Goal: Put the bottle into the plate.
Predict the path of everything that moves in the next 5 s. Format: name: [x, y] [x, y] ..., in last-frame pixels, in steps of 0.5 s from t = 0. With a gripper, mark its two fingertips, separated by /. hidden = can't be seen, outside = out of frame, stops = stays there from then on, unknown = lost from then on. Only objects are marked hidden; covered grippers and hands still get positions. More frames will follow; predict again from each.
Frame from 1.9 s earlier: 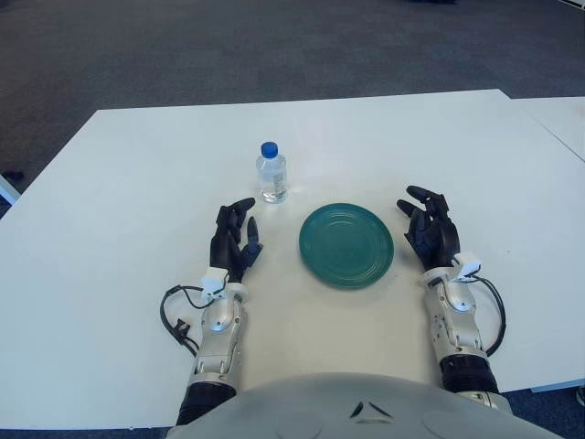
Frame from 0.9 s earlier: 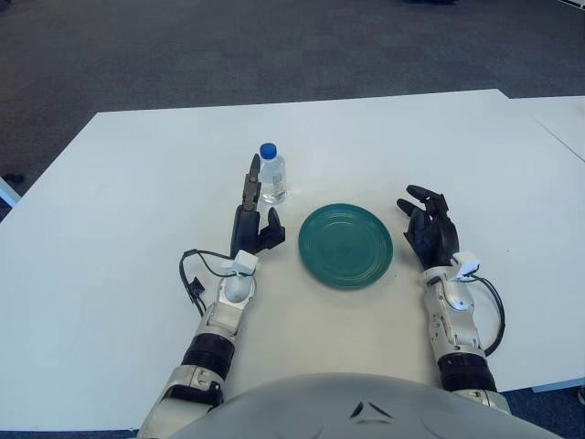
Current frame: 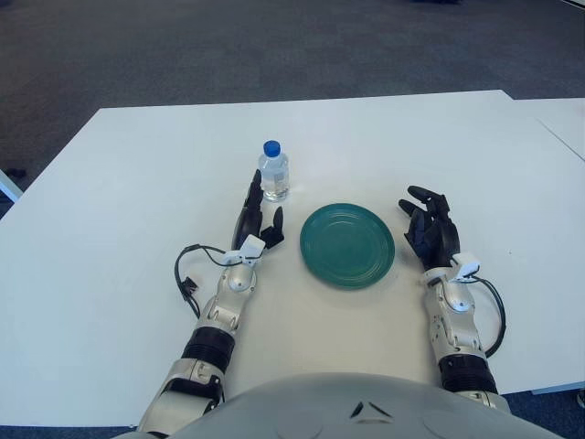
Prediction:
clear water bottle with blue cap: [274, 173] [275, 172] [276, 171] [275, 171] [281, 169] [286, 167] [287, 166] [286, 164] [281, 159] [280, 155] [282, 154]
left gripper: [280, 208]/[259, 170] [283, 198]/[258, 167] [275, 179]/[248, 159] [282, 174]/[253, 158] [293, 167]/[259, 153] [301, 164]/[264, 150] [303, 163]/[262, 148] [302, 162]/[256, 143] [297, 159]/[258, 133] [292, 157]/[266, 127] [291, 161]/[274, 127]
right gripper: [417, 211]/[409, 188] [420, 209]/[410, 187] [423, 209]/[412, 187] [429, 209]/[418, 187] [430, 209]/[419, 186] [431, 209]/[420, 186] [431, 209]/[419, 186] [431, 209]/[419, 186] [429, 209]/[417, 186] [425, 211]/[411, 187] [423, 212]/[409, 187]

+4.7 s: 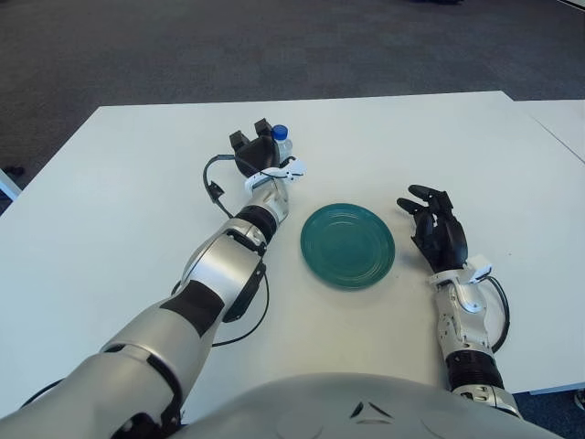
clear water bottle with blue cap: [281, 154] [283, 155] [285, 155] [286, 155] [288, 155] [289, 154] [289, 153] [290, 152] [294, 145] [309, 155] [331, 185]
left gripper: [292, 158]/[270, 126] [291, 163]/[277, 127] [291, 169]/[280, 132] [292, 171]/[285, 134] [294, 170]/[293, 136] [294, 169]/[295, 135] [294, 169]/[296, 134] [295, 168]/[297, 132] [298, 162]/[303, 125] [311, 173]/[322, 134] [329, 204]/[345, 165]
right gripper: [423, 212]/[409, 187] [423, 212]/[409, 187] [424, 212]/[411, 187] [424, 212]/[410, 187] [423, 211]/[409, 187] [421, 210]/[408, 187] [420, 209]/[406, 185] [418, 207]/[405, 184] [417, 205]/[405, 183] [415, 202]/[405, 182] [415, 200]/[406, 180]

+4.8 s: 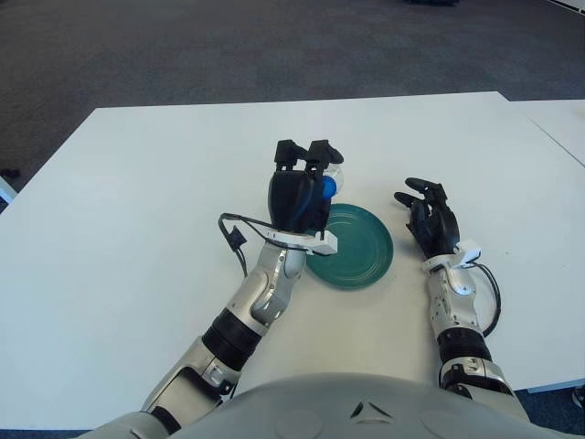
clear water bottle with blue cap: [328, 181] [334, 190] [341, 199] [346, 209] [347, 221] [348, 232] [349, 241] [349, 240] [349, 237] [348, 235] [350, 231]
left gripper: [327, 198]/[342, 160] [333, 211]/[349, 172] [338, 224]/[356, 185] [343, 236]/[362, 197] [345, 246]/[363, 206] [347, 256]/[364, 216] [350, 264]/[365, 224] [353, 264]/[363, 225] [357, 263]/[360, 224] [359, 262]/[355, 223] [364, 257]/[353, 215]
right gripper: [416, 201]/[406, 181] [414, 199]/[407, 178] [412, 197]/[409, 175] [409, 195]/[409, 172] [403, 197]/[404, 173] [397, 199]/[398, 175] [392, 200]/[394, 176] [392, 199]/[393, 176] [396, 193]/[391, 174] [400, 192]/[392, 173] [401, 192]/[391, 173]

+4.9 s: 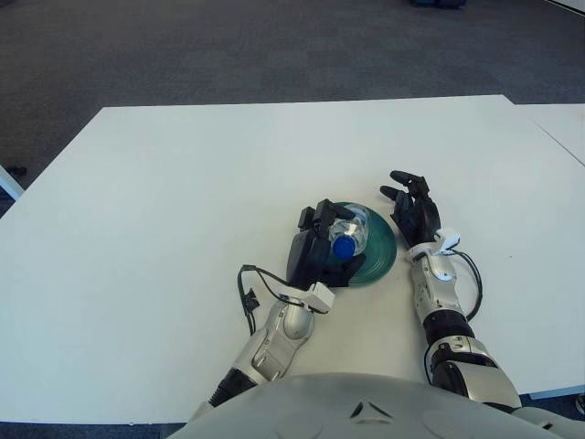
left gripper: [364, 256]/[354, 216] [364, 261]/[349, 212] [364, 265]/[345, 208] [364, 270]/[341, 204] [326, 237]/[308, 190] [289, 204]/[275, 176] [274, 197]/[270, 180] [282, 199]/[285, 185] [290, 203]/[295, 188] [285, 206]/[289, 191] [275, 207]/[280, 192]
right gripper: [400, 192]/[391, 173] [402, 192]/[392, 173] [403, 192]/[394, 172] [405, 192]/[395, 172] [406, 192]/[396, 172] [407, 191]/[397, 171] [406, 192]/[396, 172] [405, 193]/[395, 174] [406, 195]/[395, 177] [408, 201]/[397, 182] [410, 207]/[399, 187]

